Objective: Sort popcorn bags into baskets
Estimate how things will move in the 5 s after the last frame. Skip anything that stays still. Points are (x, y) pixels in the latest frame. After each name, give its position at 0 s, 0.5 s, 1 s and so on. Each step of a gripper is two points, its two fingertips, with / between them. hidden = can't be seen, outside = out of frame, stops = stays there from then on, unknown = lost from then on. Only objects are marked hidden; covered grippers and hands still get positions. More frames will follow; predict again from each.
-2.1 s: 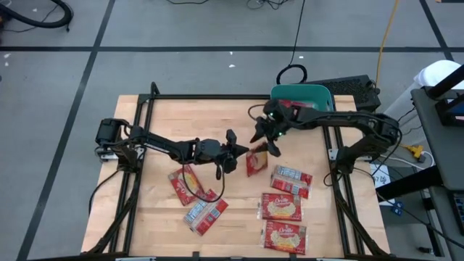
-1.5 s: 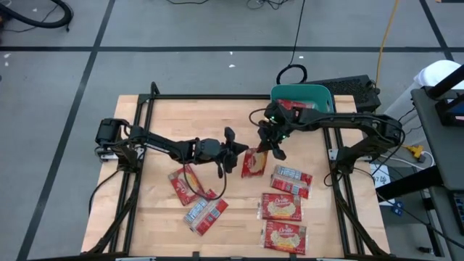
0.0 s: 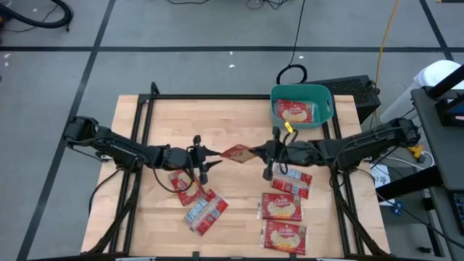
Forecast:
red popcorn bag: (239, 154) (241, 150) (242, 147) (242, 143) (247, 137) (255, 121) (262, 96) (279, 82) (290, 84) (294, 91) (294, 101)
robot's left gripper: (222, 154)/(223, 161) (222, 149)/(224, 163) (226, 139)/(229, 150) (241, 143)/(241, 145) (242, 137)/(242, 138) (245, 124)/(246, 126) (247, 89)/(247, 91) (268, 83)/(268, 84) (284, 82)/(284, 84) (282, 89)/(283, 91) (284, 96)/(285, 98)
robot's right gripper: (249, 149)/(249, 149) (255, 148)/(255, 148) (257, 146)/(257, 146) (258, 144)/(258, 144) (261, 141)/(262, 139) (263, 138)/(268, 130) (264, 148)/(268, 141) (266, 165)/(269, 157) (274, 175)/(276, 168) (277, 177)/(278, 169) (278, 176)/(279, 168)

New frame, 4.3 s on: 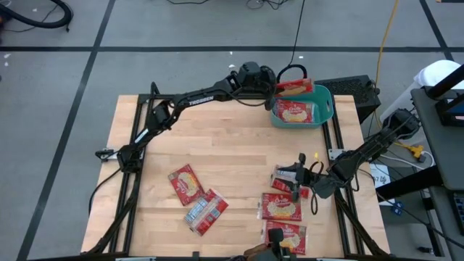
red popcorn bag: (294, 88) (294, 98) (294, 108) stops
robot's left gripper: (282, 88)/(283, 90) (283, 95)/(283, 97) (284, 94)/(285, 97) (275, 96)/(276, 99) (265, 141)/(265, 143) (239, 154)/(239, 154) (209, 178)/(212, 183) (192, 193)/(194, 200) (168, 185)/(173, 189) (172, 180)/(177, 181) (176, 169)/(181, 171)
robot's right gripper: (276, 178)/(278, 170) (278, 176)/(279, 168) (278, 176)/(279, 168) (279, 171)/(281, 163) (279, 181)/(280, 174) (277, 180)/(278, 172) (269, 189)/(269, 181) (267, 191)/(266, 183) (266, 190)/(265, 182) (266, 190)/(265, 182) (265, 185)/(264, 177)

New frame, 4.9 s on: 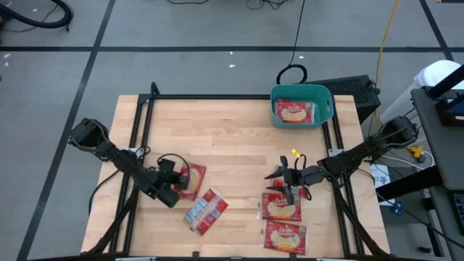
red popcorn bag: (190, 181) (189, 181) (191, 183) (200, 174) (213, 157) (216, 154) (218, 151) (239, 131) (272, 103) (286, 96) (288, 100)
robot's left gripper: (175, 172)/(180, 174) (180, 156)/(188, 161) (188, 163)/(192, 168) (206, 156)/(206, 156) (217, 144)/(217, 144) (219, 142)/(219, 142) (220, 142)/(220, 144) (213, 119)/(219, 129) stops
robot's right gripper: (266, 187)/(264, 179) (262, 178)/(262, 170) (262, 177)/(261, 169) (257, 167)/(258, 160) (231, 157)/(235, 148) (224, 155)/(228, 145) (223, 151)/(224, 150) (246, 132)/(247, 131) (284, 100)/(285, 100) (297, 99)/(297, 99) (294, 103)/(294, 103)

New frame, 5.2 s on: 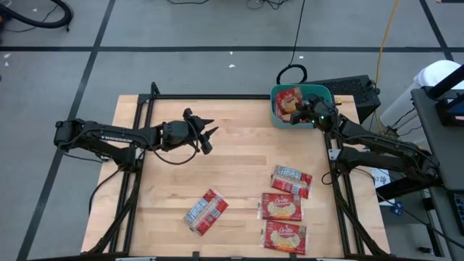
red popcorn bag: (289, 101) (294, 106) (294, 110) stops
red popcorn bag: (206, 212) (206, 212) (206, 212) (206, 212) (206, 212) (209, 214) (215, 207) (221, 187) (222, 177) stops
robot's left gripper: (214, 120)/(218, 127) (214, 120)/(218, 127) (215, 127)/(219, 134) (207, 168)/(209, 175) (195, 203)/(198, 214) (190, 209)/(193, 221) (199, 205)/(200, 206) (212, 181)/(212, 182) (215, 171)/(215, 171) stops
robot's right gripper: (296, 103)/(297, 103) (305, 104)/(311, 103) (293, 109)/(299, 106) (274, 149)/(275, 143) (272, 171)/(271, 164) (271, 187)/(270, 180) (269, 184)/(268, 177) (267, 176)/(267, 169) (256, 169)/(258, 162) (239, 164)/(241, 153) (240, 172)/(239, 165)

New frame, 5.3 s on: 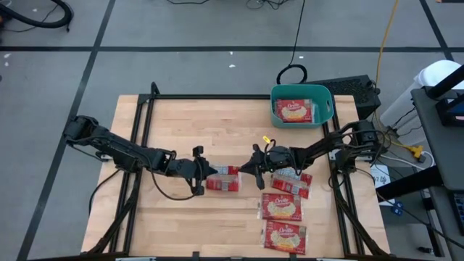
red popcorn bag: (223, 179) (222, 180) (222, 180) (222, 169) (219, 147) (215, 141) (216, 144) (219, 142) (218, 133) (220, 129) (225, 127)
robot's left gripper: (218, 172)/(218, 172) (212, 169)/(212, 172) (217, 160)/(218, 174) (219, 172)/(219, 173) (213, 144)/(213, 144) (209, 147)/(209, 147) (213, 149)/(213, 149) (217, 149)/(217, 150) (218, 143)/(218, 143) (218, 134)/(218, 134) (224, 132)/(224, 133)
robot's right gripper: (238, 171)/(238, 170) (237, 170)/(237, 170) (235, 170)/(235, 170) (234, 164)/(234, 163) (248, 146)/(250, 142) (242, 159)/(243, 154) (238, 157)/(239, 154) (234, 152)/(234, 150) (232, 150)/(233, 150) (233, 139)/(234, 139) (235, 127)/(237, 127)

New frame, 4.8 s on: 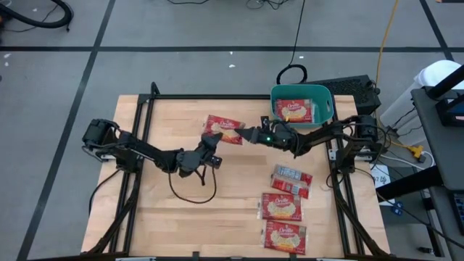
red popcorn bag: (224, 130) (225, 124) (237, 109) (280, 95) (292, 98) (289, 104) (291, 102) (291, 107) stops
robot's left gripper: (223, 134)/(223, 135) (224, 131)/(224, 133) (214, 126)/(220, 134) (220, 129)/(226, 136) (225, 133)/(228, 139) (228, 137)/(231, 143) (229, 139)/(232, 145) (229, 139)/(232, 145) (233, 160)/(234, 167) (240, 182)/(240, 192) (265, 193)/(266, 207)
robot's right gripper: (235, 129)/(236, 130) (238, 120)/(238, 120) (248, 106)/(248, 106) (290, 89)/(290, 89) (299, 92)/(299, 92) (294, 98)/(294, 98) (301, 95)/(306, 94) (297, 96)/(305, 92) (282, 132)/(285, 124) (277, 169)/(277, 159) (282, 183)/(281, 173)

